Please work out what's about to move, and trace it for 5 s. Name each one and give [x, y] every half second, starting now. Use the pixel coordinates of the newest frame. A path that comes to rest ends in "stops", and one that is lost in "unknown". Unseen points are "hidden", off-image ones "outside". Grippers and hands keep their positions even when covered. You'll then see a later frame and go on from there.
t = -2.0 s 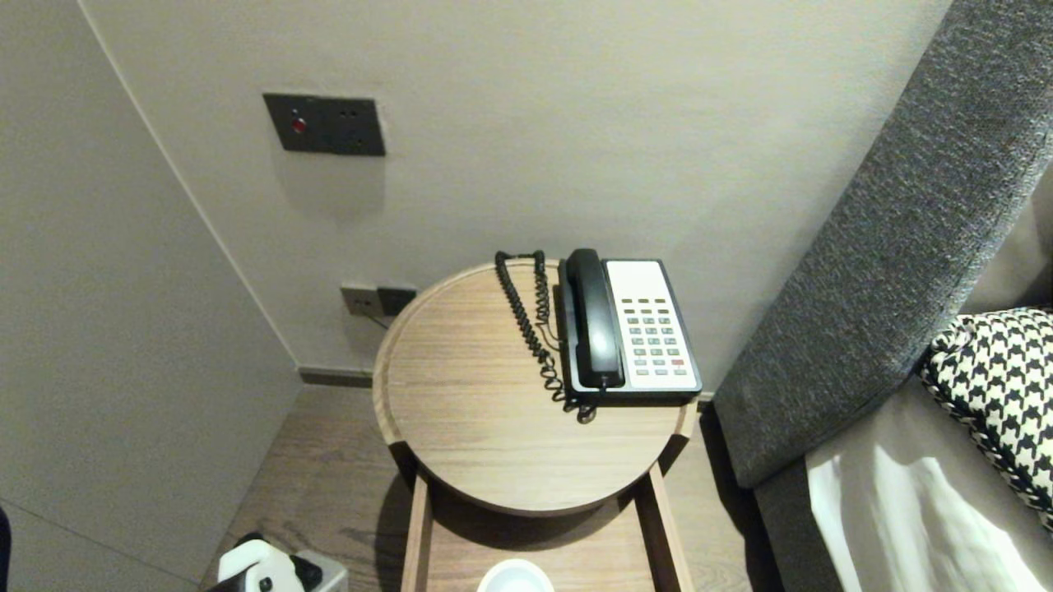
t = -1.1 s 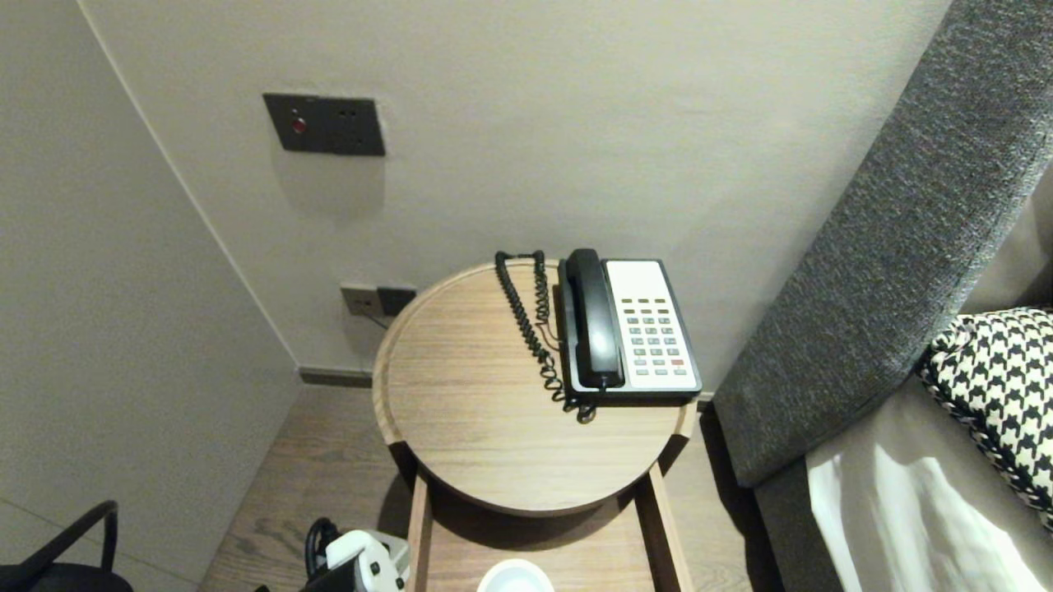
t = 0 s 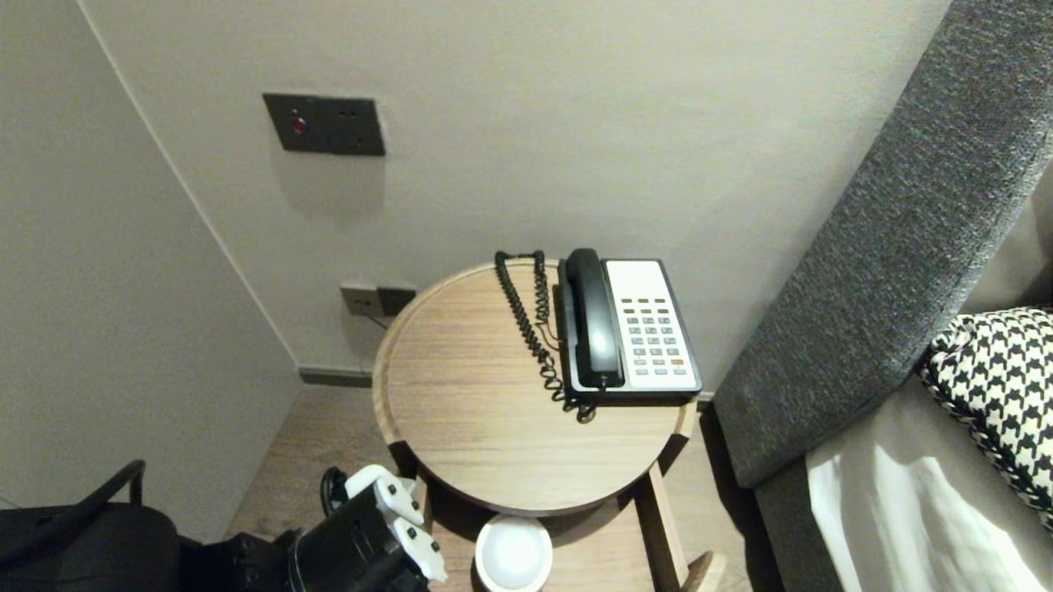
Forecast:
curved wooden drawer: [545, 553] [543, 529] [540, 510] [537, 493] stops
small white bowl: [513, 554] [512, 514] hidden hidden hidden hidden hidden hidden hidden hidden hidden
robot's left gripper: outside [397, 571] [409, 539] [417, 510] [422, 501] [409, 512] outside outside [146, 546] [120, 516] [109, 520]

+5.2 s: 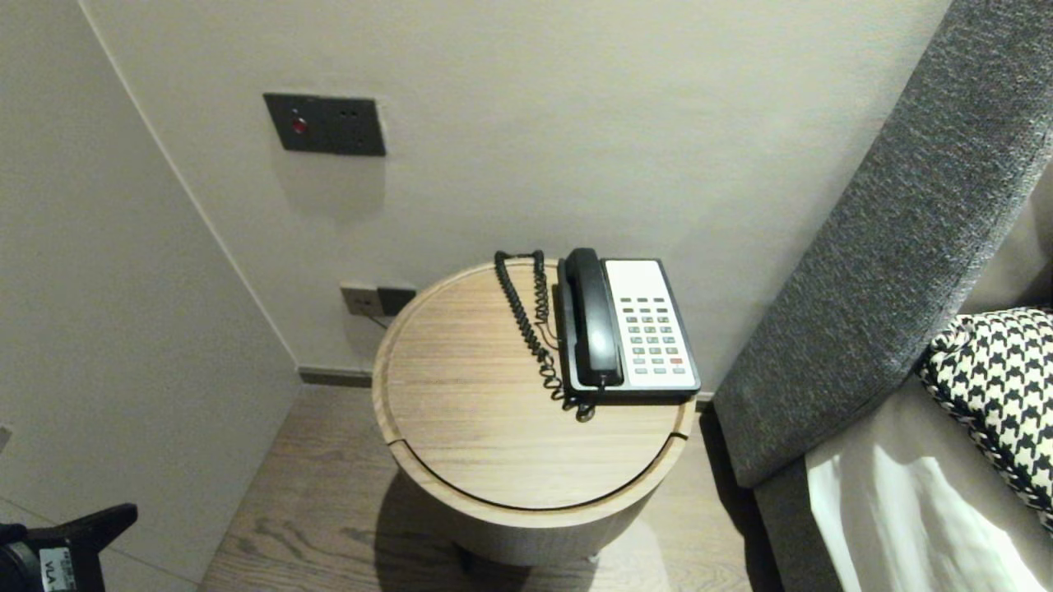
robot's left gripper: [103, 531] [81, 577] outside outside outside outside outside outside outside stops

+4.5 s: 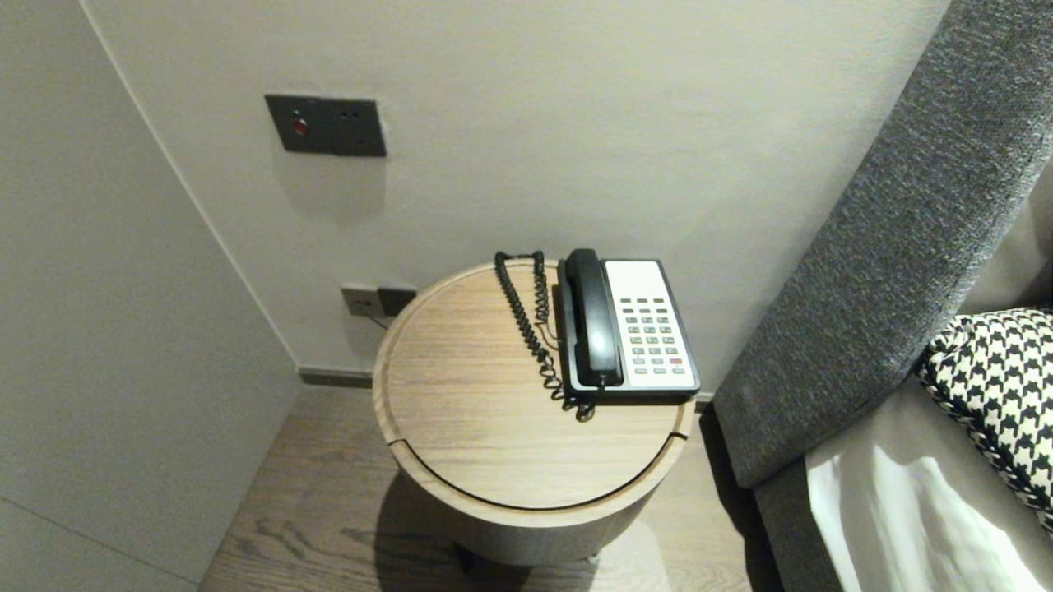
robot's right gripper: outside outside outside outside outside outside outside outside [990, 366] [803, 408] [719, 436]

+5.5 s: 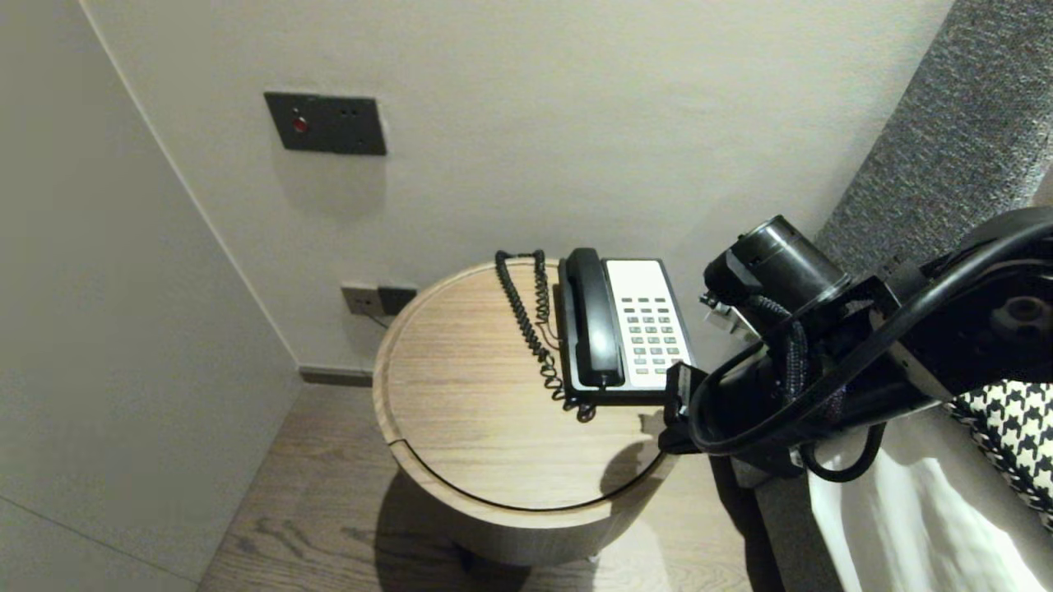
curved wooden drawer: [536, 487] [536, 487] [536, 487] [536, 488] [537, 500] [539, 527] [541, 546] [541, 554] stops
small white bowl: hidden hidden hidden hidden hidden [512, 511] [514, 544] [515, 559] stops
robot's right gripper: [679, 437] [666, 446] [658, 452] [652, 459] [664, 482] [675, 517] [705, 589] outside outside outside outside

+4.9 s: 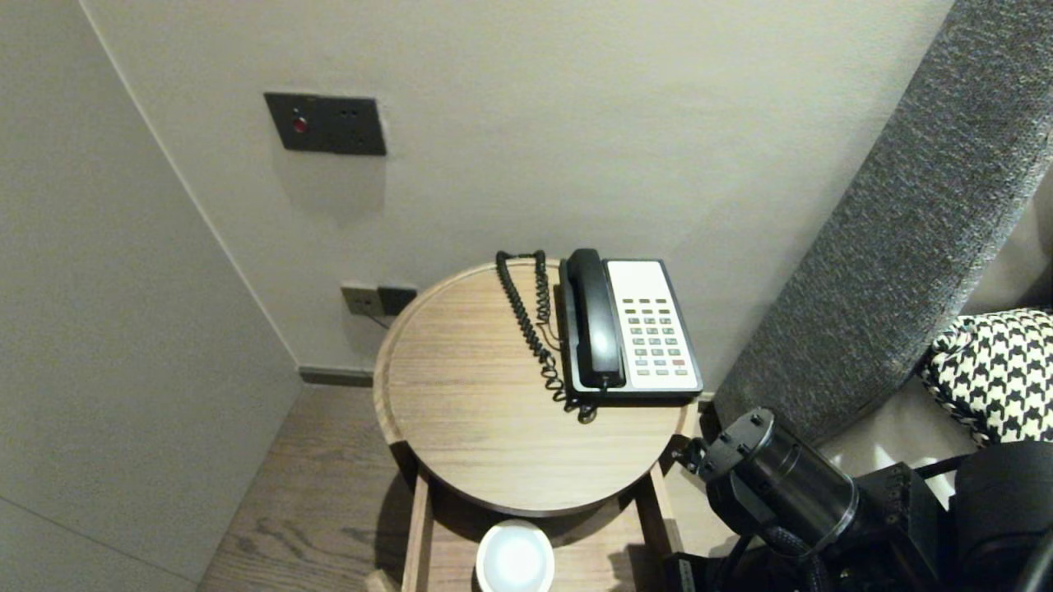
curved wooden drawer: [541, 554] [544, 571] [546, 584] stops
small white bowl: [515, 559] [517, 588] stops
robot's right gripper: outside outside outside outside [687, 582] [659, 555] [629, 547] [619, 580] outside outside outside

